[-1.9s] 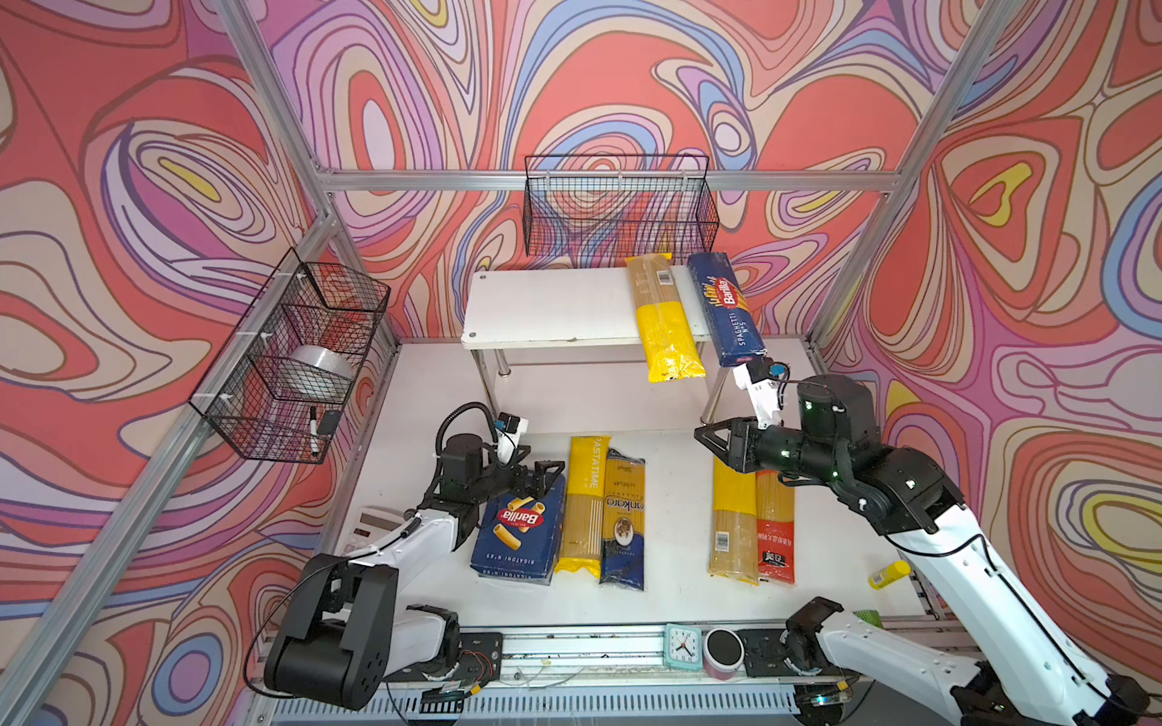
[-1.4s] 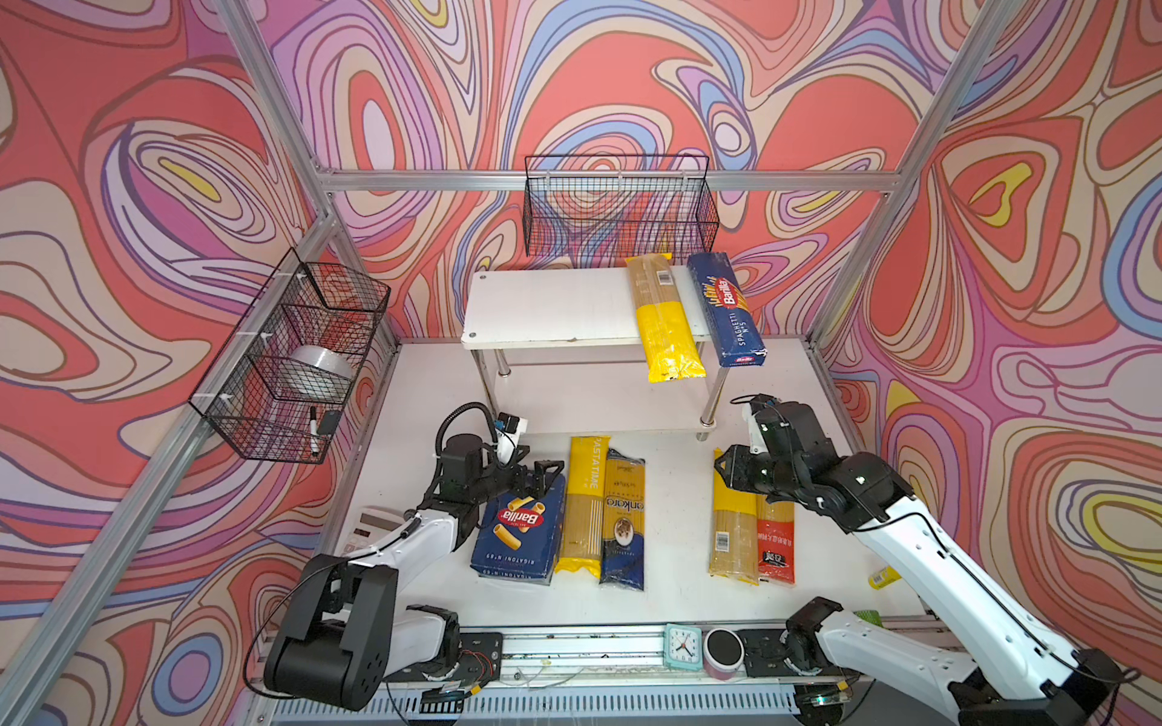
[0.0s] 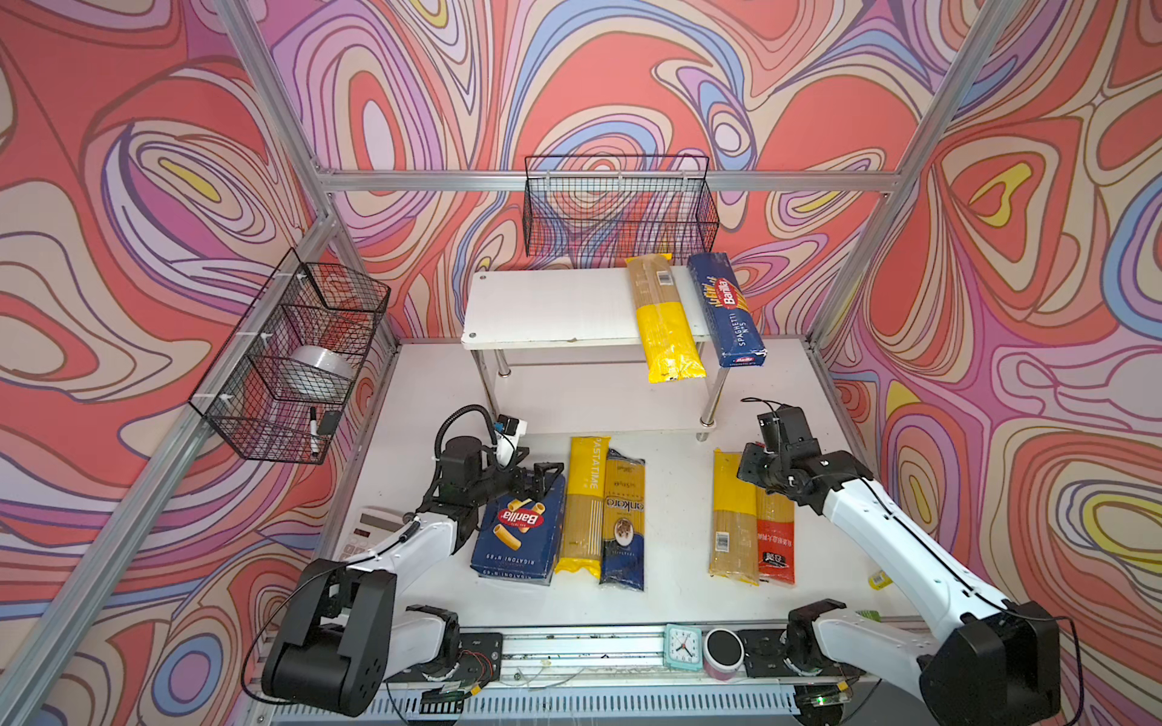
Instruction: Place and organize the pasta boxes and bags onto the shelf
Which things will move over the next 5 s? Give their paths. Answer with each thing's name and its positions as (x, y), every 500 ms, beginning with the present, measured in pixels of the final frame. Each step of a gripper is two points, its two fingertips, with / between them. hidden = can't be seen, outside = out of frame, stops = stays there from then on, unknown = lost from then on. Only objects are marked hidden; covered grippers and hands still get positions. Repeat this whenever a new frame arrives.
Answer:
robot's right gripper: (743, 462)/(768, 470) (733, 476)/(763, 487) (727, 502)/(762, 517) (720, 509)/(756, 525) (711, 513)/(749, 525) (712, 512)/(750, 525) (715, 513)/(749, 525) (720, 513)/(743, 520) (720, 512)/(738, 518) (718, 513)/(733, 519) (722, 495)/(736, 499)

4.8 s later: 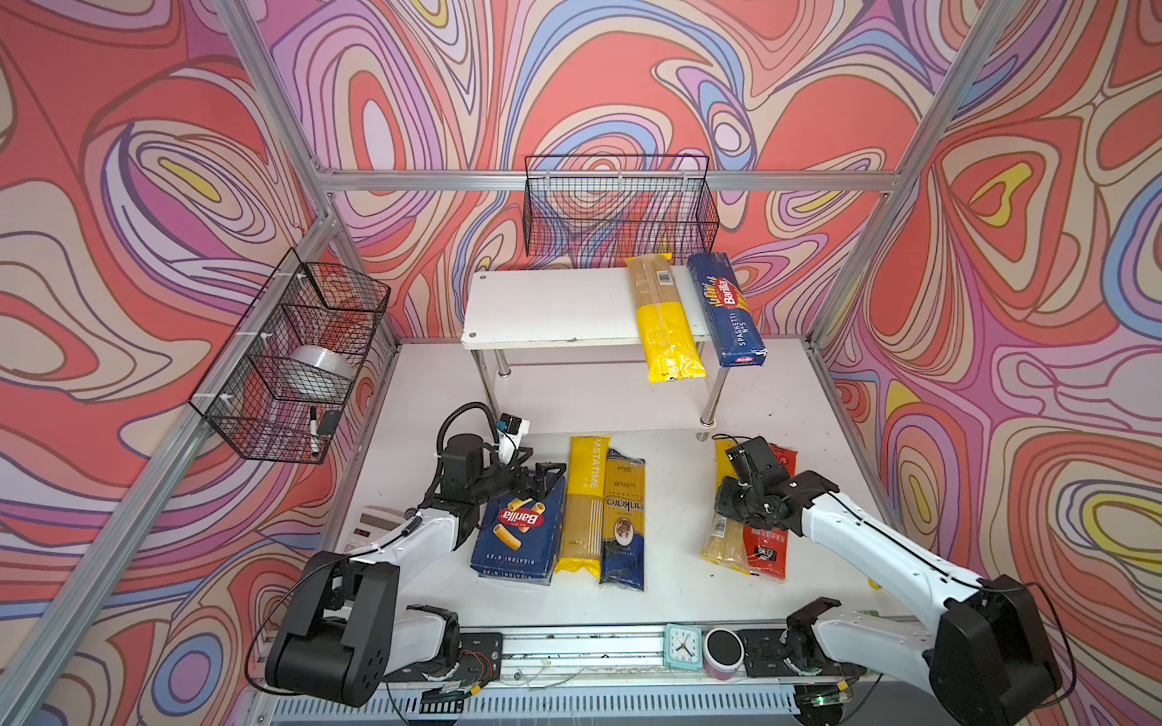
yellow spaghetti bag: (730, 508) (747, 487) (765, 465) (781, 438) (791, 389) (786, 347) (743, 321) (639, 321) (607, 315) (603, 309) (599, 298)
robot's right gripper: (720, 502)/(734, 507) (730, 494)/(743, 498) (747, 476)/(760, 480) (771, 441)/(785, 444) (783, 398)/(799, 400) (770, 342)/(786, 342) (734, 327)/(748, 326) (632, 330)/(644, 326) (599, 324)/(610, 321) (599, 318)/(610, 316) (593, 304)/(605, 302)

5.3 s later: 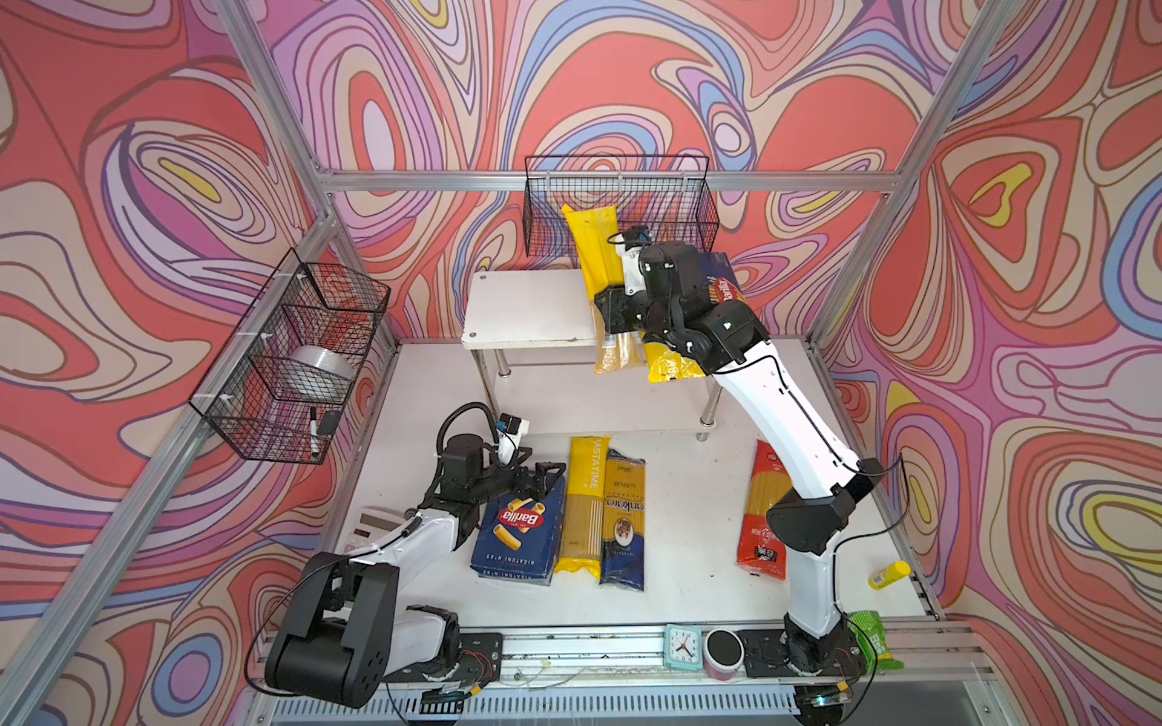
yellow spaghetti bag: (603, 290) (606, 287) (610, 299) (610, 312) (610, 318) (610, 318) (610, 318) (607, 316) (595, 313) stops
robot's right gripper: (599, 297)/(611, 295) (603, 294)/(615, 293) (601, 296)/(623, 296) (600, 286)/(628, 286) (598, 283)/(625, 282) (629, 322)/(650, 316) (610, 377)/(630, 367) (605, 383)/(626, 372) (571, 377)/(591, 364) (582, 401)/(600, 385) (612, 442)/(632, 427)

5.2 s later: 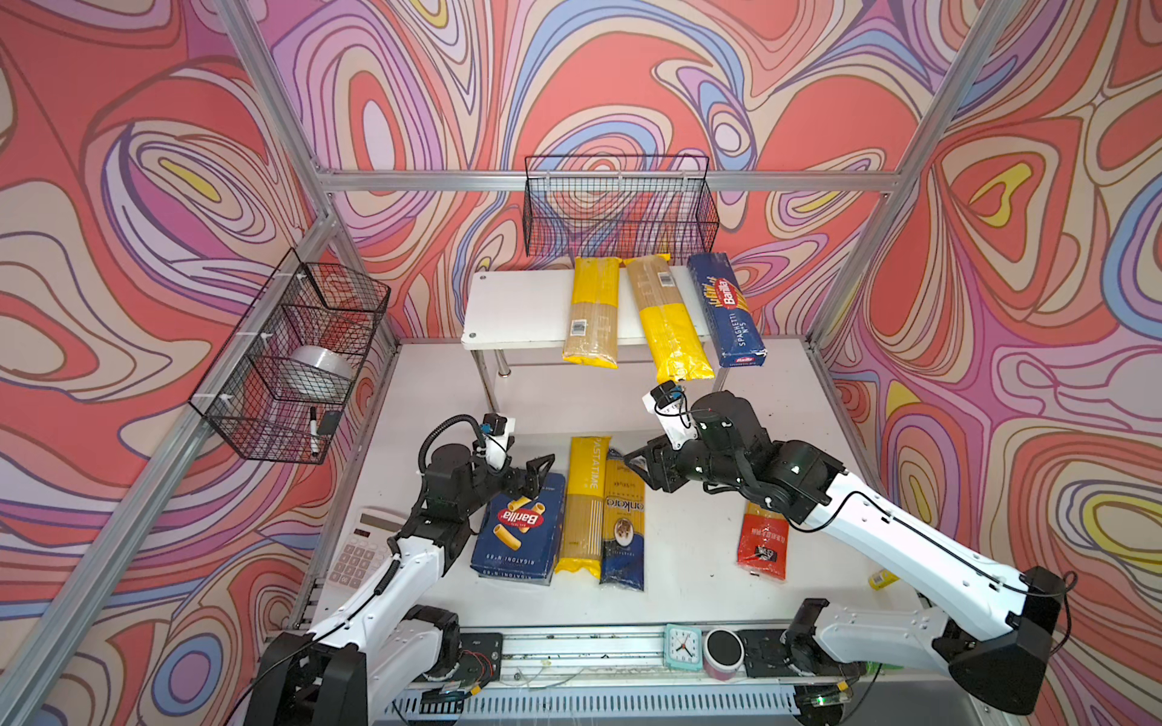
robot's right gripper: (625, 459)/(646, 447) (661, 473)/(690, 469) (706, 474)/(737, 482) (725, 479)/(755, 493) (737, 477)/(767, 493) (757, 482)/(787, 504) (757, 494)/(788, 518) (749, 497)/(785, 523) (743, 494)/(779, 521) (740, 496)/(779, 518) (739, 497)/(770, 512)

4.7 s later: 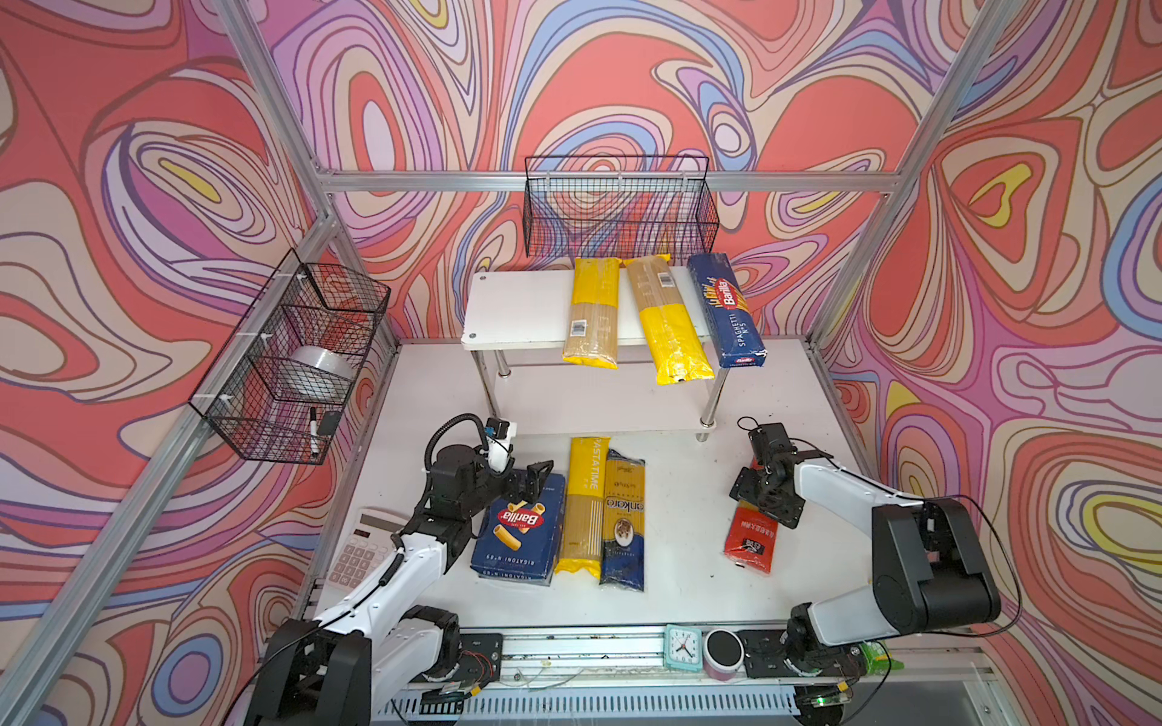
red spaghetti bag: (761, 505) (757, 501) (755, 499) (755, 499) (758, 493) (766, 484) (780, 455) (795, 416) (805, 365) (777, 328) (704, 310)
robot's right gripper: (739, 497)/(776, 516) (742, 498)/(766, 510) (744, 498)/(760, 506) (744, 501)/(758, 507) (748, 499)/(759, 504) (755, 480)/(764, 485) (766, 458)/(775, 462) (786, 417)/(797, 420) (793, 370)/(804, 373) (767, 330)/(777, 332) (695, 321)/(705, 320)

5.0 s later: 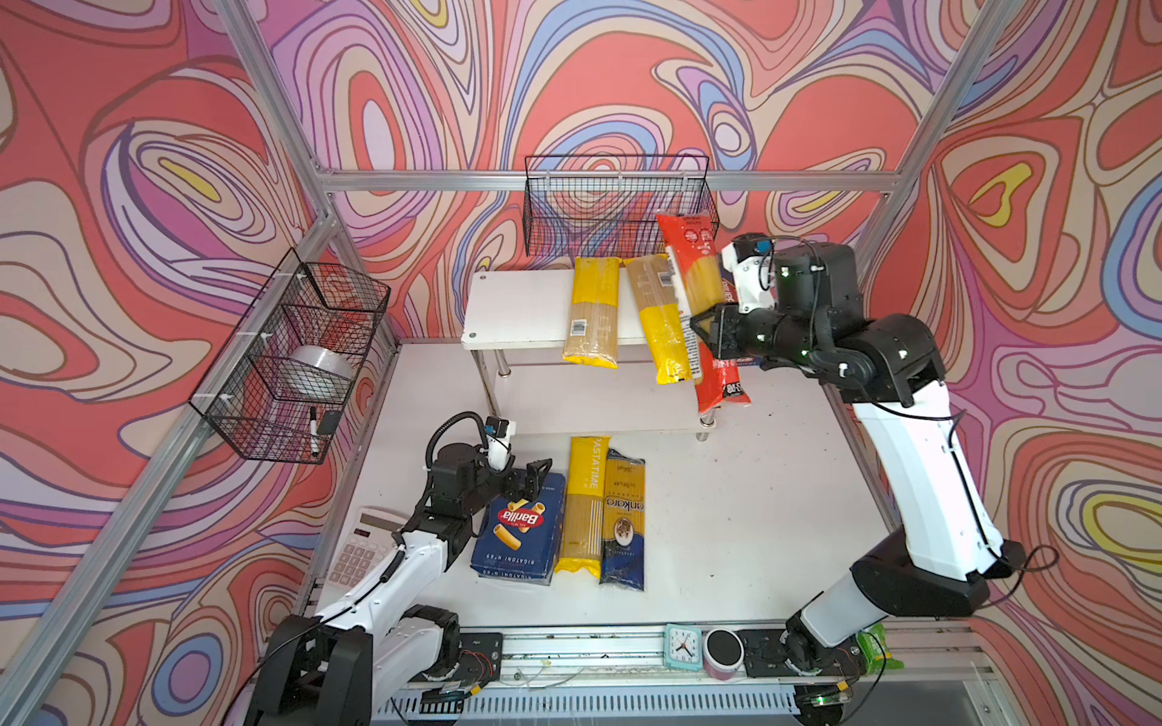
red spaghetti bag: (704, 310) (635, 326) (532, 354) (534, 344) (535, 334) (544, 322) (564, 296) (567, 289) (558, 305) (553, 318) (554, 318)
robot's left gripper: (512, 447)/(550, 462) (512, 447)/(550, 462) (510, 446)/(548, 461) (510, 446)/(548, 460) (510, 446)/(549, 460) (538, 433)/(570, 452) (562, 408)/(593, 429) (568, 396)/(598, 415) (580, 381)/(609, 402) (578, 378)/(608, 398) (548, 385)/(587, 402)
robot's right gripper: (695, 321)/(705, 320) (630, 336)/(639, 334) (532, 362)/(541, 359) (520, 347)/(529, 344) (528, 338)/(537, 336) (540, 327)/(549, 326) (559, 302)/(568, 302) (561, 296)/(569, 297) (550, 293)/(559, 294) (554, 283)/(573, 285) (594, 294)/(614, 291)

